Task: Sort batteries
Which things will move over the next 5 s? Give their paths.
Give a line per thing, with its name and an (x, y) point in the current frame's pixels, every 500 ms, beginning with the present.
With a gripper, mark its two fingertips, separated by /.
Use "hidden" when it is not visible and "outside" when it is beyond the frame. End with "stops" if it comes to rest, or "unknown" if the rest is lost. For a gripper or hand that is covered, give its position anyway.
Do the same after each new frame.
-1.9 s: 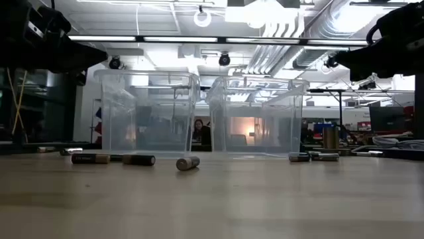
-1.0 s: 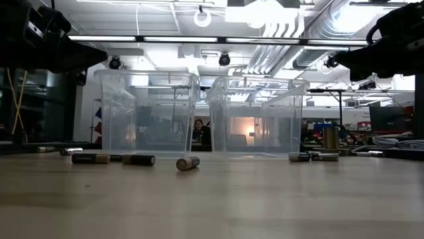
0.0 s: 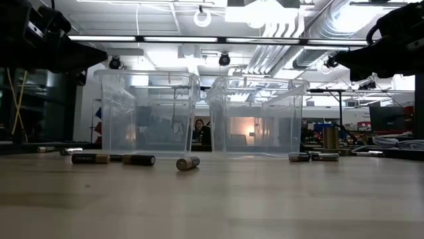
dark battery: hidden hidden hidden hidden hidden hidden hidden hidden (356, 75) (275, 54) (249, 106)
robot's left gripper: (107, 57)/(107, 57) (101, 7)/(101, 7) outside outside outside outside outside outside outside outside outside
robot's right gripper: (335, 60)/(335, 60) (335, 60)/(335, 60) (334, 60)/(334, 60) (340, 8)/(340, 8) outside outside outside outside (375, 91)/(375, 91) (263, 49)/(264, 50) (284, 48)/(291, 55)

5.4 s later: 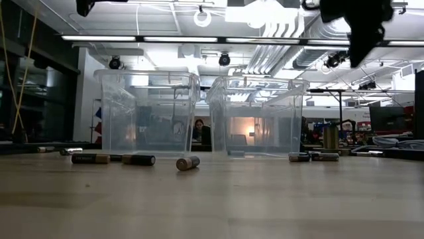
black and copper battery: (325, 157) (325, 157) (330, 150) (326, 113) (270, 69) (248, 135) (240, 153) (242, 153) (246, 153) (251, 153) (254, 153)
dark battery: (313, 153) (313, 153) (313, 153) (313, 153) (313, 153) (313, 153) (313, 153) (313, 153) (312, 153) (297, 116) (273, 72)
robot's right gripper: (352, 65)/(354, 72) (330, 146)/(332, 146) (332, 170)/(330, 166) (331, 111)/(331, 111) (263, 56)/(265, 57) (278, 63)/(289, 64) (302, 112)/(314, 112) (304, 149)/(312, 147) (306, 159)/(310, 158) (302, 128)/(302, 128) (262, 60)/(262, 61)

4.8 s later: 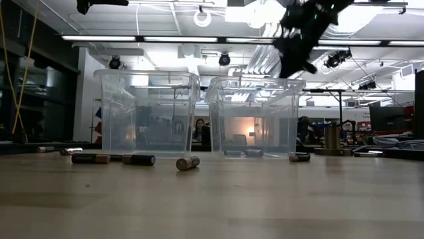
black and copper battery: (254, 153) (254, 153) (247, 153) stops
dark battery: (283, 79) (258, 61) (246, 137) (244, 152) (244, 152) (244, 152) (244, 152) (244, 152) (244, 152) hidden hidden
black and copper battery: (364, 155) (364, 155) (364, 155) (364, 155) (364, 155) (362, 155) (359, 155) (328, 112) (262, 79) (238, 155) (238, 156)
robot's right gripper: (275, 81)/(275, 81) (255, 58)/(259, 63) (309, 91)/(320, 91) (343, 132)/(358, 130) (351, 154)/(365, 152) (360, 164)/(370, 159) (360, 165)/(361, 164) (311, 105)/(312, 105) (258, 64)/(262, 71) (322, 84)/(335, 82) (365, 129)/(366, 128)

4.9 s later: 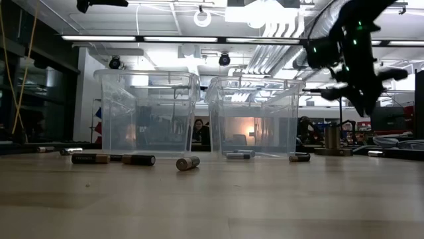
silver and black battery: (376, 154) (376, 154) (376, 154) (376, 154) (377, 154) (375, 154) (367, 154) (363, 153) (363, 153) (363, 153) (359, 149)
robot's left gripper: (128, 4)/outside outside outside outside outside outside outside outside outside outside outside
robot's right gripper: (364, 119)/(368, 118) (368, 139)/(368, 139) (359, 154)/(359, 154) (371, 155)/(371, 155) (360, 161)/(360, 161) (382, 151)/(382, 151) (368, 158)/(368, 158) (354, 143)/(354, 143) (355, 145)/(359, 146) (358, 160)/(372, 158) (371, 160)/(373, 160)

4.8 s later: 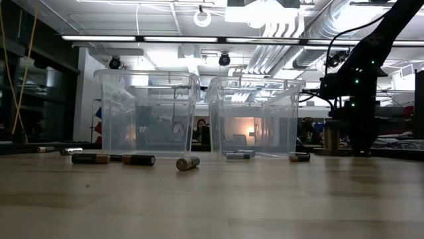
clear plastic bin: (148, 112) (148, 112) (148, 112) (148, 112) (148, 112) (152, 112) (173, 114) stops
clear plastic bin: (254, 118) (254, 118) (254, 118) (254, 118) (254, 118) (257, 118) (267, 118) stops
dark battery: (231, 153) (231, 153) (231, 153) (231, 153) (231, 153) (234, 153) (245, 153) stops
black and copper battery: (238, 156) (238, 156) (238, 156) (238, 156) (238, 156) (240, 156) (249, 156) stops
silver and black battery: (361, 154) (357, 141) (301, 110) (256, 100) (256, 153) (258, 153) (267, 152) stops
black and copper battery: (299, 156) (299, 156) (299, 156) (299, 156) (299, 156) (301, 156) (309, 156) (330, 156) (346, 156) (359, 157) (365, 157)
silver battery: (69, 151) (69, 151) (69, 151) (69, 151) (69, 151) (69, 151) (69, 151) (69, 151) (69, 151) (69, 151) (82, 120)
robot's left gripper: outside outside outside (132, 3)/outside (78, 76)/(78, 75) (99, 103)/(99, 103) (128, 116)/(128, 116) (90, 100)/(91, 100) (72, 132)/(83, 132) (66, 151)/(79, 152) (86, 117)/(88, 117)
robot's right gripper: (365, 163)/(367, 162) (353, 144)/(355, 144) (270, 65)/(270, 66) (242, 62)/(248, 76) (245, 32)/(251, 40) (267, 69)/(267, 69) (266, 67)/(266, 67) (265, 66)/(265, 66) (263, 64)/(263, 64) stops

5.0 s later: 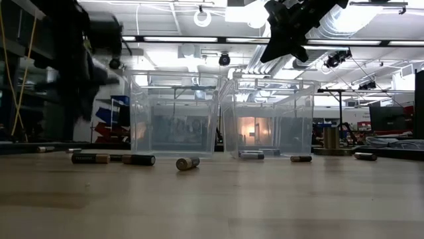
silver battery: (82, 120) (166, 56) (222, 104) (278, 153) stops
black and copper battery: (74, 151) (74, 151) (74, 151) (74, 151) (74, 151) (74, 151) (77, 151) (104, 109) (186, 67) hidden hidden
robot's left gripper: (86, 117)/(88, 117) (172, 56)/(173, 54) (235, 59)/(239, 53) (158, 63)/(167, 60) (86, 108)/(98, 110) (75, 138)/(88, 140) (67, 152)/(81, 154) (104, 118)/(104, 118) (188, 64)/(188, 64) (237, 73)/(241, 69) (114, 93)/(125, 93)
robot's right gripper: (261, 62)/(261, 62) (251, 40)/(251, 40) (250, 4)/(250, 4) (252, 10)/(252, 10) (254, 14)/(254, 14) stops

